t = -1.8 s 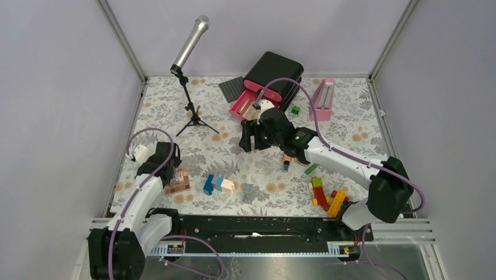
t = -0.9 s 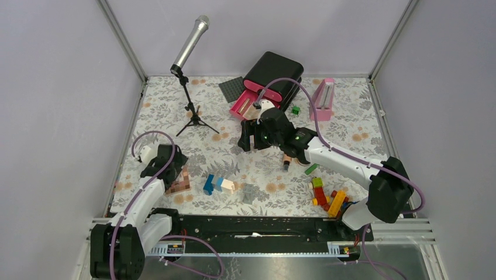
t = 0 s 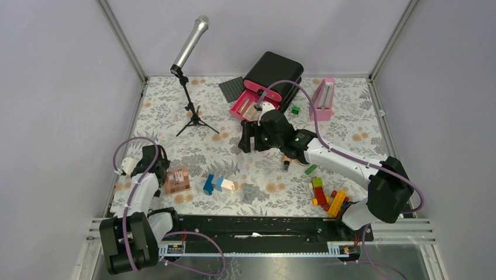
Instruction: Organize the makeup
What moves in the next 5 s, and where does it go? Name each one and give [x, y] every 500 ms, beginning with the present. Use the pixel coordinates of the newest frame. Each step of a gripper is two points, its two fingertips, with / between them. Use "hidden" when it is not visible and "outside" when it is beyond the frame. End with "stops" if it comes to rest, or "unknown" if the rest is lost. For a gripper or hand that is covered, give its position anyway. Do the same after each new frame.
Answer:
square eyeshadow palette: [177, 180] [181, 178] [202, 171] [202, 171] [202, 171] [207, 168] [210, 165] stops
robot's left gripper: [156, 190]/[162, 169] [166, 182]/[174, 161] [188, 173]/[199, 154] [186, 174]/[201, 158] [185, 179]/[200, 165] [196, 176]/[205, 168] [199, 174]/[208, 167] [197, 172]/[211, 162] stops
robot's right gripper: [239, 145]/[256, 142] [239, 145]/[255, 142] [239, 145]/[255, 142] [230, 158]/[245, 152] [220, 161]/[232, 160] [218, 166]/[226, 166] [216, 166]/[223, 166] [216, 167]/[222, 167] [214, 165]/[219, 165] stops

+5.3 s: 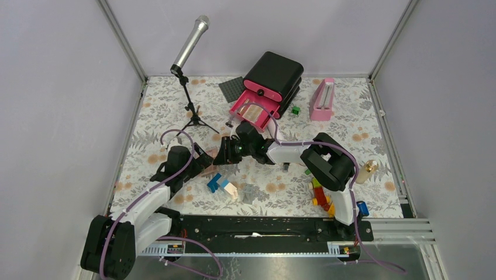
square eyeshadow palette: [212, 163] [212, 164] [213, 164] [214, 166] [215, 166] [214, 168] [212, 169] [212, 171] [213, 172] [217, 171] [221, 169]
blue and white toy brick stack: [222, 186] [222, 186] [222, 186] [222, 186] [222, 186] [223, 186] [224, 186] [227, 188] [229, 190] stops
robot's left gripper: [197, 171]/[213, 159] [198, 170]/[214, 159] [199, 175]/[215, 164] [208, 173]/[223, 163] [192, 164]/[209, 152] [191, 156]/[210, 147] [199, 157]/[217, 149] [199, 168]/[216, 158] [196, 173]/[214, 163] [202, 176]/[218, 166] [209, 172]/[224, 162]
robot's right gripper: [213, 164]/[217, 163] [213, 163]/[218, 163] [215, 165]/[220, 165] [213, 156]/[217, 156] [219, 161]/[234, 160] [220, 166]/[236, 165] [216, 165]/[230, 167] [219, 160]/[230, 162] [222, 164]/[236, 165] [220, 168]/[232, 170] [226, 157]/[234, 158]

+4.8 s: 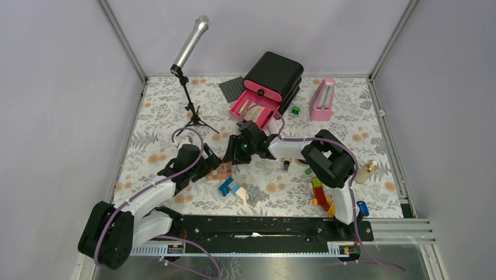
square eyeshadow palette: [219, 170] [223, 168] [226, 165] [225, 164] [225, 163] [226, 161] [228, 161] [231, 162] [235, 163] [242, 165] [244, 166]
robot's left gripper: [206, 172]/[221, 162] [207, 173]/[223, 163] [210, 169]/[224, 161] [212, 166]/[225, 160] [213, 168]/[227, 162] [215, 169]/[229, 164] [215, 168]/[229, 162] [219, 159]/[233, 154] [223, 153]/[237, 148] [237, 151]/[250, 147] [239, 149]/[255, 145]
robot's right gripper: [223, 161]/[232, 163] [227, 158]/[237, 159] [227, 162]/[235, 162] [229, 161]/[236, 161] [229, 157]/[236, 157] [227, 151]/[233, 151] [231, 155]/[238, 155] [237, 160]/[243, 161] [239, 162]/[246, 163] [244, 162]/[251, 163] [251, 157]/[262, 159]

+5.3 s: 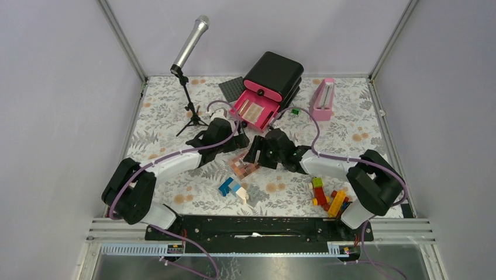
square eyeshadow palette: [244, 166] [243, 166] [244, 164] [244, 163] [245, 162] [249, 157] [252, 151] [255, 148] [256, 147] [256, 142] [257, 137]
robot's left gripper: [229, 145]/[248, 140] [231, 152]/[249, 148] [231, 159]/[245, 155] [230, 160]/[244, 156] [233, 153]/[247, 148] [236, 152]/[250, 147] [239, 151]/[248, 148] [242, 154]/[250, 151] [241, 153]/[251, 150] [241, 150]/[251, 148] [242, 145]/[251, 142]
robot's right gripper: [244, 159]/[258, 163] [244, 163]/[259, 169] [245, 158]/[256, 163] [245, 159]/[256, 163] [248, 151]/[259, 155] [250, 148]/[262, 151] [251, 141]/[262, 143] [247, 130]/[256, 132] [247, 130]/[256, 132] [248, 128]/[257, 130] [250, 122]/[259, 124]

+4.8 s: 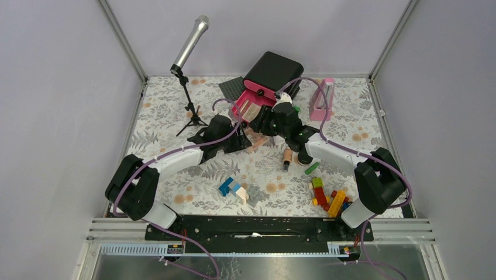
square eyeshadow palette: [257, 138] [257, 131] [256, 127] [253, 127] [227, 159] [218, 169] stops
robot's left gripper: [241, 146]/[251, 144] [242, 140]/[252, 138] [242, 136]/[252, 134] [243, 132]/[252, 129] [244, 114]/[253, 111] [233, 119]/[244, 114] [205, 151]/[220, 142] [202, 156]/[217, 147] [199, 164]/[214, 155] stops
robot's right gripper: [249, 124]/[258, 126] [250, 118]/[259, 119] [247, 111]/[257, 113] [244, 104]/[254, 106] [242, 98]/[251, 100] [249, 112]/[260, 113] [241, 126]/[253, 124] [235, 131]/[247, 125] [238, 140]/[248, 132] [249, 137]/[257, 125] [253, 132]/[258, 123]

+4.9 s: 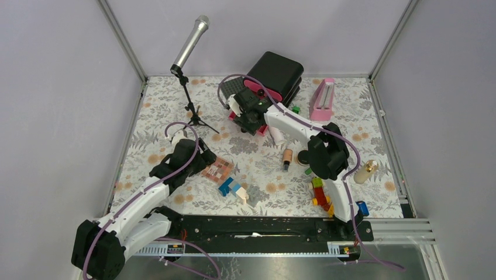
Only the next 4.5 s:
robot's left gripper: [199, 165]/[214, 155] [199, 165]/[214, 156] [199, 165]/[214, 156] [200, 165]/[214, 156] [200, 166]/[215, 157] [200, 166]/[215, 157] [195, 168]/[212, 158] [197, 187]/[214, 175] [206, 180]/[218, 170] [211, 172]/[220, 165]
robot's right gripper: [252, 131]/[258, 121] [252, 130]/[255, 127] [252, 128]/[252, 128] [251, 123]/[251, 123] [253, 119]/[253, 119] [250, 117]/[255, 111] [241, 129]/[249, 121] [226, 157]/[237, 147] [224, 161]/[233, 155] [228, 162]/[234, 158]

